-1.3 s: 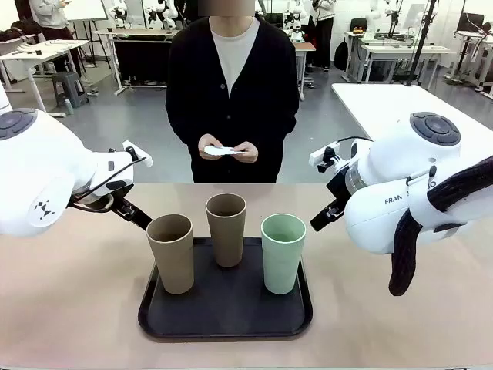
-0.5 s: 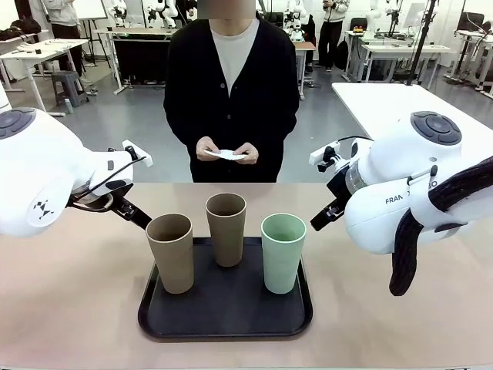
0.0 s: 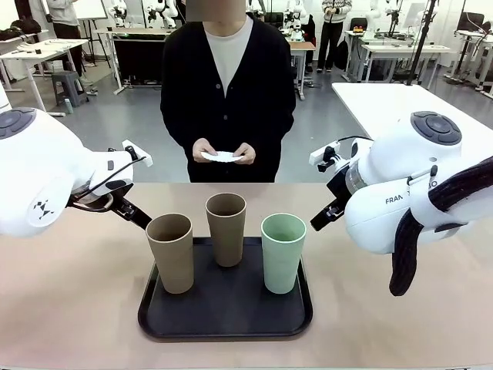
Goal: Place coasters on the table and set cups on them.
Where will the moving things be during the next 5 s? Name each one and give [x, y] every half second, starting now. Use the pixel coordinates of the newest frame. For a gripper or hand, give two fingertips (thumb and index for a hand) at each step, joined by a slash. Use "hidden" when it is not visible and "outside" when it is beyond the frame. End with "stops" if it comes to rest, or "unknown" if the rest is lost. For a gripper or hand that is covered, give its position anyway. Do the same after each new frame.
white scalloped coaster: [228, 158] [229, 158] [230, 159] [231, 159] [230, 159] [230, 159] [230, 159] [262, 166] [322, 190] [366, 219] [367, 222]
hand on the left: [216, 154]/[212, 160] [216, 154]/[213, 161] [217, 155]/[215, 161] [217, 155]/[216, 161] [216, 156]/[217, 161] [216, 156]/[218, 162] [216, 157]/[218, 164] [215, 156]/[220, 162] [213, 156]/[221, 160] [214, 155]/[221, 159] [215, 152]/[224, 156]
hand on the right: [234, 155]/[235, 162] [236, 155]/[236, 162] [237, 155]/[237, 162] [239, 155]/[237, 162] [239, 154]/[237, 161] [239, 155]/[237, 162] [239, 155]/[236, 162] [268, 161]/[268, 168] [324, 187]/[331, 187] [352, 203]/[364, 200] [298, 165]/[301, 173]
robot's left gripper: [148, 227]/[123, 210] [141, 215]/[115, 198] [86, 217]/[58, 196] [78, 220]/[51, 198] [83, 196]/[67, 201] [45, 154]/[45, 187] [16, 158]/[16, 193] [16, 164]/[16, 200] stops
robot's right gripper: [340, 208]/[315, 226] [350, 203]/[324, 220] [402, 210]/[372, 233] [410, 214]/[380, 238] [398, 218]/[382, 211] [434, 230]/[435, 203] [477, 229]/[481, 201] stops

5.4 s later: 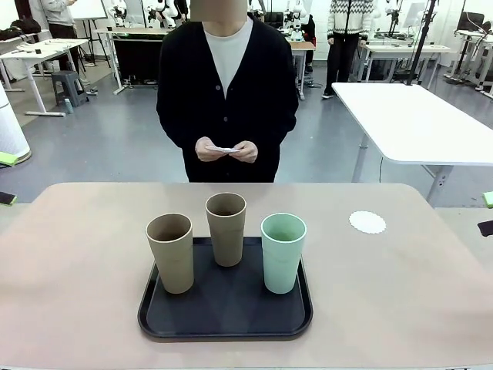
white scalloped coaster: [226, 150] [224, 149] [222, 149] [223, 150] [216, 150] [220, 152] [223, 153] [226, 154] [224, 154] stops
hand on the left: [216, 148]/[225, 153] [213, 147]/[222, 153] [211, 146]/[220, 153] [212, 146]/[221, 153] [206, 147]/[214, 153] [209, 149]/[217, 155] [211, 150]/[220, 156] [214, 152]/[223, 158] [212, 152]/[221, 158] stops
hand on the right: [233, 148]/[230, 154] [232, 147]/[227, 154] [230, 147]/[226, 154] [230, 148]/[226, 154] [224, 148]/[219, 154] [226, 149]/[222, 155] [228, 151]/[224, 156] [230, 152]/[227, 157] [228, 152]/[224, 158] stops
robot's right gripper: [480, 229]/[484, 201] [471, 219]/[469, 200] [397, 176]/[398, 190] [346, 193]/[353, 217] [346, 194]/[354, 219] [349, 192]/[358, 218] [349, 197]/[357, 222] [343, 223]/[354, 246] [343, 223]/[354, 246] [337, 224]/[349, 251] [318, 234]/[327, 262]

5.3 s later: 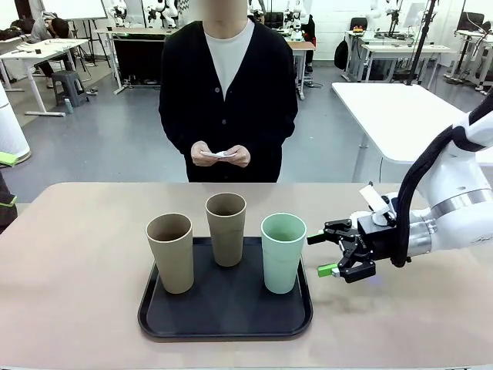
light green cup: [282, 251] [282, 251] [282, 251] [282, 251] [282, 251] [282, 251] [281, 251] [279, 252] [278, 253] [291, 234] [309, 210]
robot's right gripper: [308, 242]/[317, 270] [298, 248]/[308, 277] [291, 256]/[300, 284] [287, 254]/[296, 282] [282, 252]/[290, 281] [278, 253]/[287, 282] [274, 254]/[283, 283] [267, 260]/[273, 279] [268, 256]/[275, 281] [271, 252]/[279, 277] [302, 210]/[316, 234]

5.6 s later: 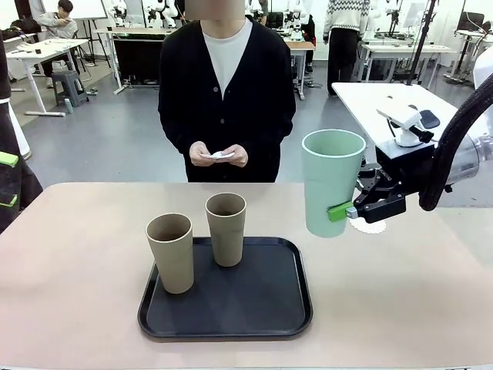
light green cup: [330, 180] [341, 170] [418, 129] [424, 127] [418, 127] [393, 136] [388, 158] [391, 183] [385, 183] [383, 181] [381, 182]
robot's right gripper: [314, 190]/[327, 214] [324, 181]/[336, 204] [400, 140]/[404, 155] [410, 137]/[410, 149] [410, 136]/[409, 148] [382, 144]/[379, 153] [382, 163]/[380, 172] [380, 193]/[387, 205] [372, 189]/[381, 201] [371, 187]/[378, 200] [370, 187]/[376, 201]

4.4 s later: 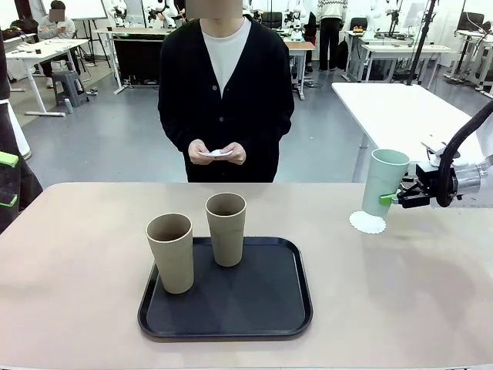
light green cup: [384, 181] [381, 182] [381, 183] [379, 187] [377, 192] [375, 194] stops
robot's right gripper: [371, 187]/[379, 200] [370, 187]/[376, 201] [370, 188]/[376, 202] [367, 194]/[374, 209] [366, 197]/[373, 211] [364, 198]/[371, 213] [365, 199]/[373, 215] [375, 205]/[384, 222] [409, 189]/[421, 210] [432, 162]/[440, 190] [424, 165]/[426, 190]

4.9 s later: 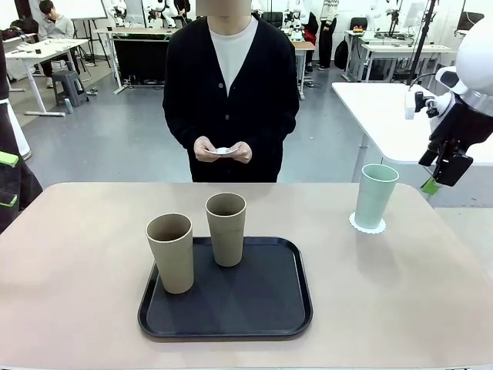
white scalloped coaster: [225, 151] [225, 151] [225, 152] [225, 151] [225, 151] [225, 150] [226, 150] [226, 150] [226, 150] [235, 154] hidden
hand on the right: [230, 150]/[224, 156] [229, 150]/[224, 156] [229, 150]/[224, 156] [229, 150]/[224, 156] [229, 149]/[224, 155] [229, 149]/[224, 155] [230, 149]/[225, 155] [230, 149]/[225, 155] [230, 148]/[226, 155] [240, 151]/[235, 157] [241, 179]/[242, 188]
robot's right gripper: [424, 166]/[426, 191] [428, 163]/[430, 189] [427, 163]/[429, 189] [450, 165]/[438, 187] [483, 200]/[461, 215] [484, 201]/[468, 196] outside outside outside outside outside

